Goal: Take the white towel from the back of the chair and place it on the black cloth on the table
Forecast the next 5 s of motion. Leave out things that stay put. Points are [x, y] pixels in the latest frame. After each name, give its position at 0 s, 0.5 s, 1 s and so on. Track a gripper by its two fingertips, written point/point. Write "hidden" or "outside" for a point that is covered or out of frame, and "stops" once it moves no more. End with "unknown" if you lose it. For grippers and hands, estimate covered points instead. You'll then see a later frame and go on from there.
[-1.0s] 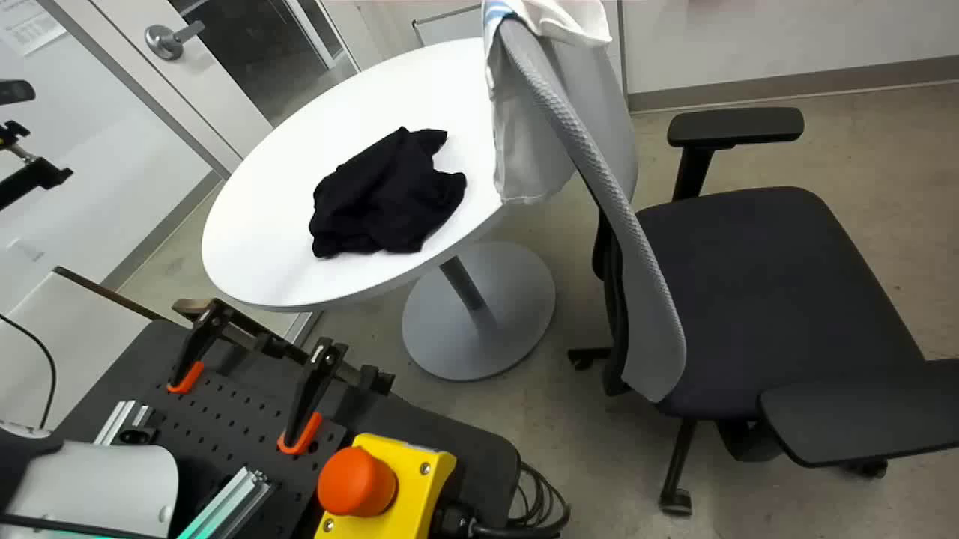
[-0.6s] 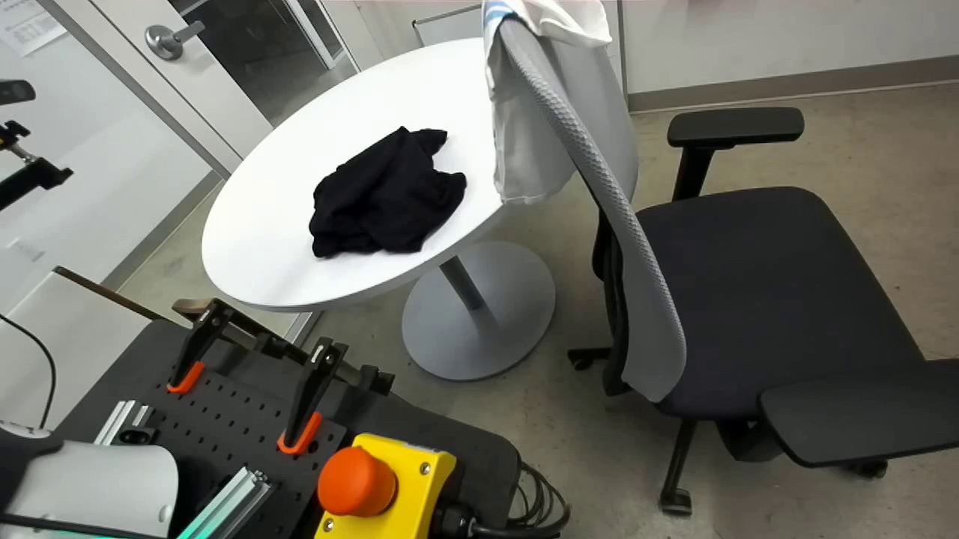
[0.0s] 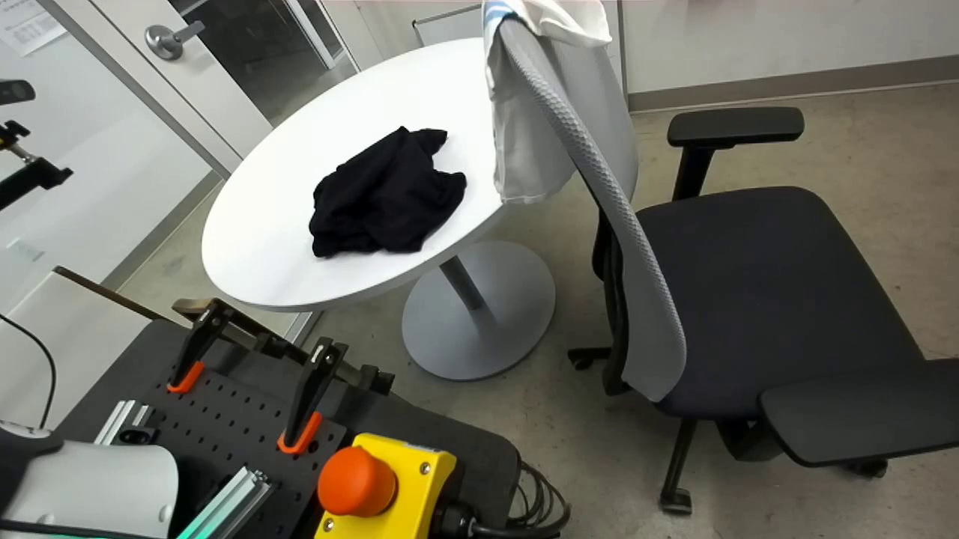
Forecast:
white towel with blue stripes: [542, 87] [542, 87] [542, 87] [542, 87] [541, 87] [523, 81] [503, 74] [396, 51] [270, 33] [220, 76] [239, 91]
black robot gripper: outside outside outside outside [472, 24]/[521, 7] outside outside outside outside [115, 19]/[124, 15] [159, 25]/[168, 19]

